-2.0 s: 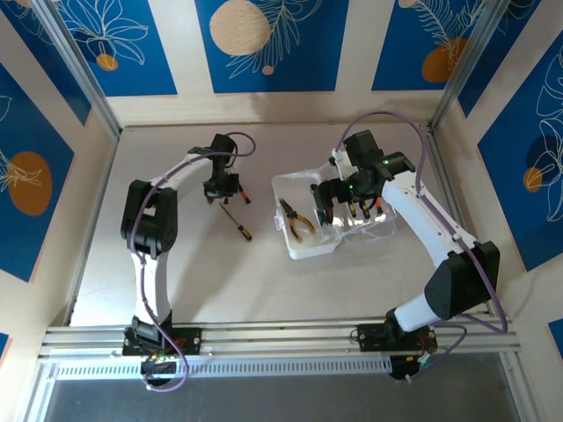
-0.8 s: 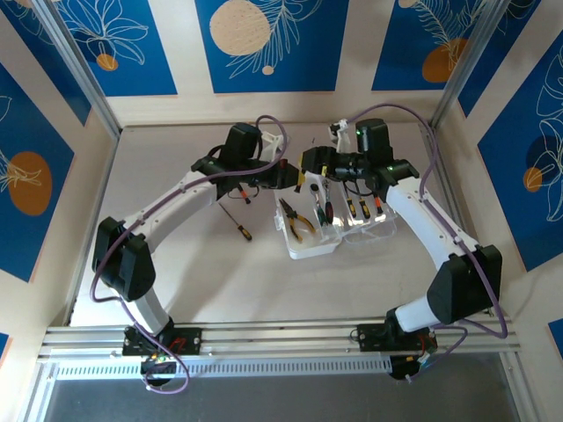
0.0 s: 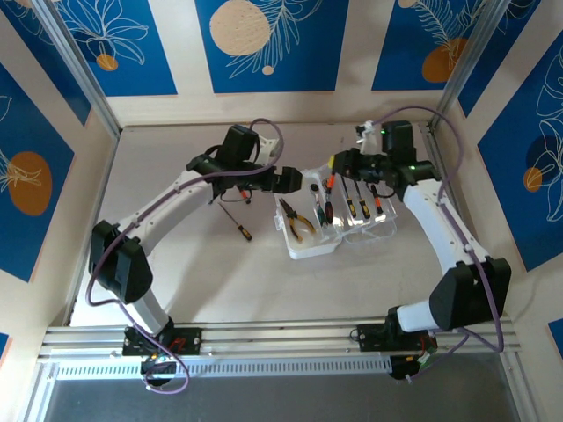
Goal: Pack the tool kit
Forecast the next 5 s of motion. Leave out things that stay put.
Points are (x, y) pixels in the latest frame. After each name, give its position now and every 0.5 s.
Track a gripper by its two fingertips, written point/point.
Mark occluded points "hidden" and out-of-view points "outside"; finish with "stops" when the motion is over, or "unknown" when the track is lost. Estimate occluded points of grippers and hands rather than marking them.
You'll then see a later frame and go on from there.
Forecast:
red and black screwdriver: (333, 172) (375, 183) (374, 187) (372, 192) (371, 198) stops
red-handled ratchet wrench: (208, 186) (208, 186) hidden hidden hidden (208, 186) (208, 186) (208, 186) (207, 189) (205, 196) (208, 199)
robot's left gripper: (276, 182)/(300, 183) (203, 194)/(232, 189) (201, 199)/(230, 195) (202, 199)/(231, 195) (202, 200)/(231, 196) (200, 205)/(229, 200) (193, 193)/(220, 188) (195, 175)/(213, 171) (199, 176)/(207, 175) (201, 179)/(207, 178) (203, 186)/(208, 186)
robot's right gripper: (331, 164)/(333, 164) (377, 177)/(380, 177) (373, 185)/(375, 185) (372, 188)/(374, 188) (367, 189)/(377, 187) (345, 184)/(377, 177) (332, 189)/(363, 181) (331, 190)/(362, 181) (330, 190)/(361, 182) (330, 192)/(361, 184) (325, 194)/(355, 185)

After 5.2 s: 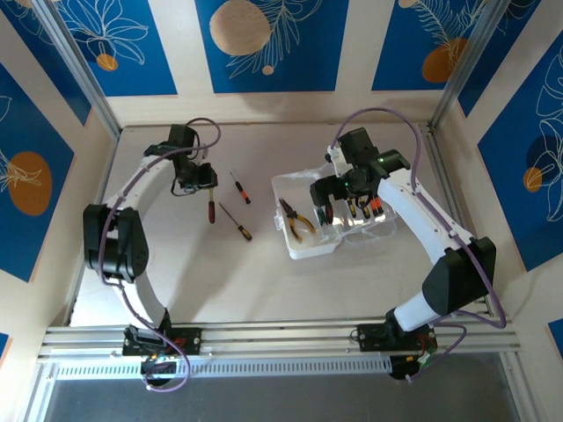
red-handled ratchet wrench: (211, 199) (237, 197) (246, 195) (255, 193) (259, 190) (282, 190) (316, 191) (324, 194) (333, 197) stops
robot's left gripper: (209, 186)/(214, 185) (236, 180)/(240, 180) (250, 171)/(255, 171) (255, 171)/(260, 170) (259, 170)/(263, 169) (240, 167)/(268, 165) (194, 190)/(225, 186) (192, 204)/(223, 200) stops
robot's right gripper: (320, 198)/(350, 189) (309, 202)/(337, 195) (289, 207)/(312, 201) (255, 212)/(275, 204) (251, 199)/(255, 198) (269, 195)/(271, 195) (329, 200)/(332, 200) (333, 203)/(337, 202) (331, 204)/(335, 203) (334, 204)/(337, 202) (336, 202)/(340, 201)

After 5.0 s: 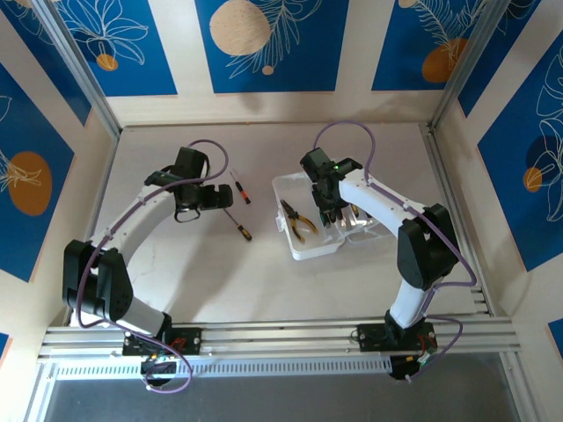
robot's left gripper: (195, 204)/(226, 200) (195, 204)/(226, 200) (196, 204)/(226, 201) (196, 204)/(226, 201) (196, 204)/(226, 201) (196, 204)/(226, 201) (196, 205)/(226, 201) (204, 221)/(229, 217) (218, 226)/(236, 223) (225, 224)/(228, 223) (230, 222)/(231, 222)
robot's right gripper: (336, 202)/(340, 201) (328, 200)/(332, 199) (327, 202)/(330, 201) (334, 199)/(337, 198) (333, 199)/(336, 198) (330, 203)/(333, 201) (323, 204)/(340, 199) (305, 198)/(335, 186) (302, 200)/(333, 188) stops

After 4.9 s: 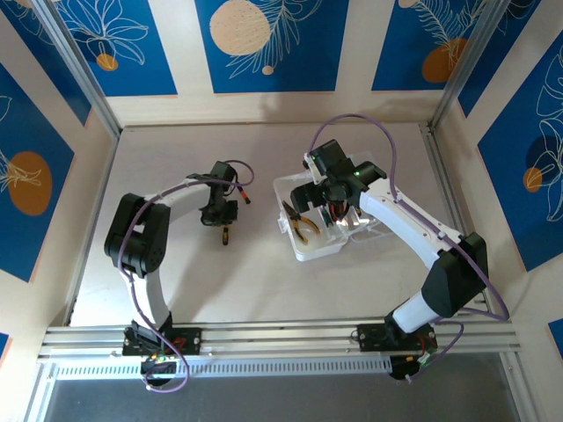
yellow and black screwdriver: (226, 225) (246, 198) (267, 172) (280, 170) (337, 165) (365, 193) stops
robot's left gripper: (227, 223)/(227, 223) (250, 184)/(250, 184) (268, 168)/(269, 168) (270, 168)/(272, 168) (206, 176)/(234, 170) (194, 200)/(224, 196) (196, 202)/(225, 199) (201, 201)/(230, 197) (221, 196)/(246, 195) (233, 194)/(240, 194) (231, 192)/(238, 194)
robot's right gripper: (301, 200)/(331, 189) (287, 201)/(314, 191) (264, 194)/(281, 187) (267, 190)/(268, 190) (332, 183)/(334, 183) (362, 204)/(364, 204) (363, 207)/(369, 205) (356, 207)/(380, 201) (347, 202)/(379, 194) (342, 202)/(374, 194) (342, 202)/(374, 194)

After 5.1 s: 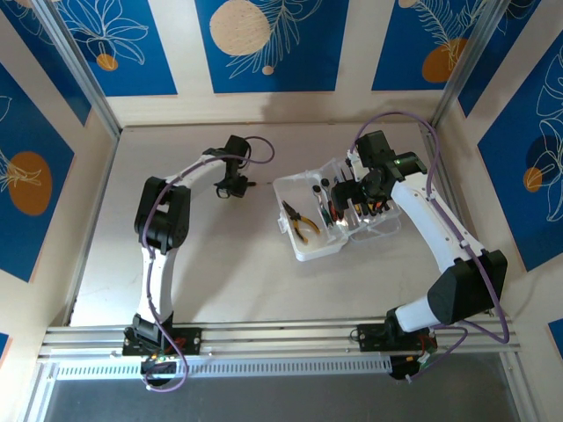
red and black screwdriver: (249, 184) (249, 184) (248, 187) (248, 191) (253, 190) (281, 171) (296, 176) (310, 175) (363, 179) (378, 188) (380, 192)
robot's left gripper: (230, 190)/(239, 193) (233, 176)/(242, 183) (238, 181)/(246, 189) (243, 192)/(247, 195) (247, 201)/(248, 201) (280, 176)/(280, 176) (297, 179)/(297, 179) (297, 182)/(300, 182) (222, 171)/(249, 171) (204, 197)/(232, 194) (205, 200)/(233, 197)
robot's right gripper: (342, 202)/(374, 194) (342, 202)/(374, 194) (343, 202)/(375, 194) (342, 202)/(374, 194) (338, 198)/(370, 192) (310, 170)/(332, 173) (299, 162)/(308, 165) (295, 164)/(295, 164) (370, 162)/(372, 162) (379, 183)/(380, 183) (376, 186)/(379, 185)

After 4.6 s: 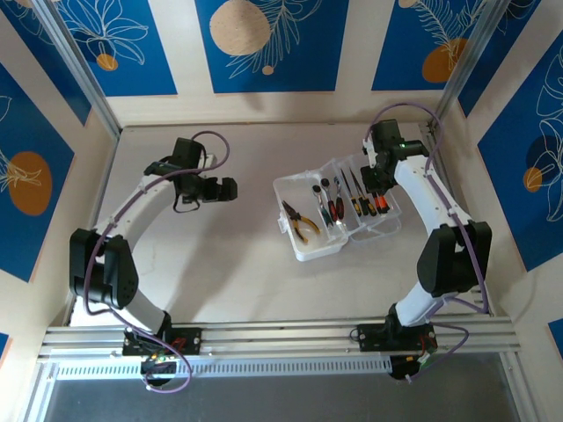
red and black screwdriver: (375, 197) (375, 197) (375, 197) (375, 197) (375, 197) (375, 196) (374, 193) (363, 192) (347, 195) (334, 200) hidden
red-handled ratchet wrench: (331, 201) (331, 201) (331, 201) (331, 201) (331, 201) (330, 201) (329, 201) (323, 201) (316, 205) (310, 207) hidden
yellow and black screwdriver: (365, 196) (365, 196) (365, 196) (365, 196) (365, 196) (365, 196) (363, 194) (351, 193) (335, 197) (325, 203) hidden
red and black screwdriver: (377, 190) (381, 193) (383, 194) (383, 193) (383, 193) (382, 193) (381, 191) (370, 190) (354, 193) (340, 200) hidden
clear plastic toolbox: (336, 207) (336, 207) (336, 207) (336, 207) (336, 207) (336, 206) (335, 206) (333, 204) (328, 202) (319, 204) (315, 210)
robot's left gripper: (204, 197)/(232, 195) (205, 200)/(234, 197) (215, 204)/(243, 203) (240, 206)/(266, 208) (244, 208)/(270, 209) stops
robot's right gripper: (378, 184)/(379, 184) (374, 187)/(381, 184) (374, 178)/(408, 178) (404, 223)/(424, 243) (398, 235)/(404, 250) (396, 229)/(400, 238) (389, 230)/(390, 231) (396, 218)/(396, 219) (387, 211)/(388, 212) (364, 220)/(366, 220) (334, 236)/(346, 238)

